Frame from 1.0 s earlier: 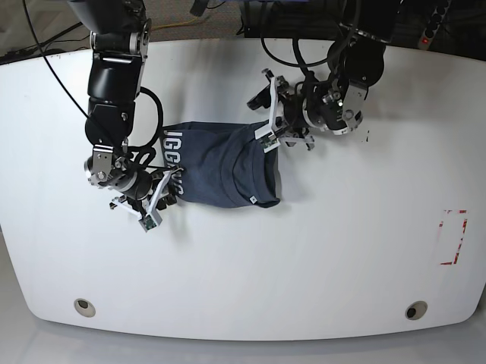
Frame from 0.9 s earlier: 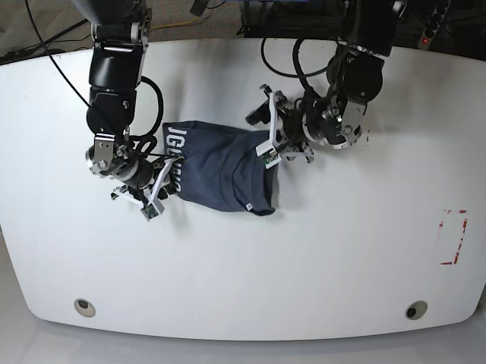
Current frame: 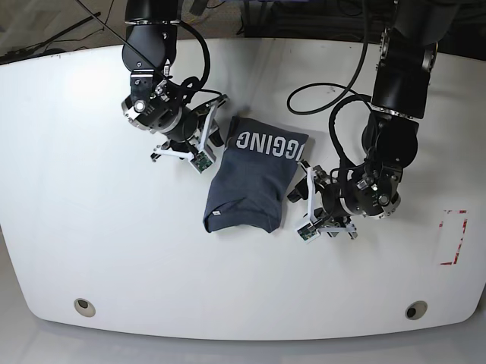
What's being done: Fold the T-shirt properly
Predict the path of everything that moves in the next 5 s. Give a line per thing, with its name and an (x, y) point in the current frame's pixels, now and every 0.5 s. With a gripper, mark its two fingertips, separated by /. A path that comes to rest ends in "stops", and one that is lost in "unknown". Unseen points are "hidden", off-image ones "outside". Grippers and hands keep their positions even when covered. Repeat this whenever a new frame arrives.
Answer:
navy T-shirt with white lettering: (254, 176) (254, 176) (254, 176) (255, 177) (256, 180) (245, 186) stops
robot's left gripper: (302, 217)/(289, 200) (296, 191)/(282, 172) (293, 161)/(280, 143) (288, 145)/(275, 130) (304, 170)/(289, 153) (287, 178)/(273, 160) (299, 176)/(285, 158) (267, 179)/(254, 162) (275, 175)/(262, 158) (266, 212)/(237, 190) (254, 194)/(225, 179)
robot's right gripper: (216, 146)/(208, 151) (203, 175)/(194, 181) (232, 180)/(224, 185) (234, 175)/(227, 179) (217, 212)/(209, 218) (237, 207)/(230, 211) (235, 212)/(227, 217) (199, 231)/(190, 235) (199, 218)/(190, 222) (174, 228)/(165, 231) (162, 219)/(153, 221)

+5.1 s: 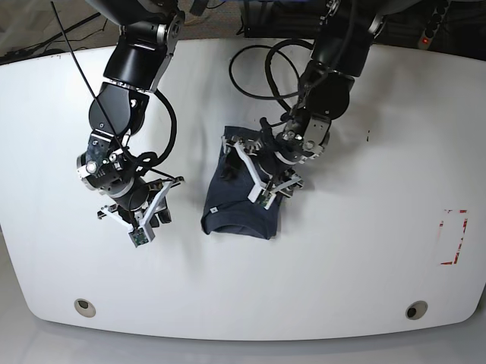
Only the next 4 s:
navy T-shirt with white lettering: (245, 184) (369, 172) (450, 150) (477, 127) stops
robot's left gripper: (264, 193)/(235, 180) (384, 177)/(356, 167) outside/(465, 124) outside/(484, 168) (399, 194)/(370, 182) (352, 101)/(325, 92) (353, 1)/outside outside outside
robot's right gripper: (164, 220)/(155, 223) (162, 216)/(153, 219) (162, 201)/(153, 204) (161, 196)/(152, 199) (154, 183)/(144, 186) (140, 114)/(131, 116) (148, 19)/(140, 21) outside outside

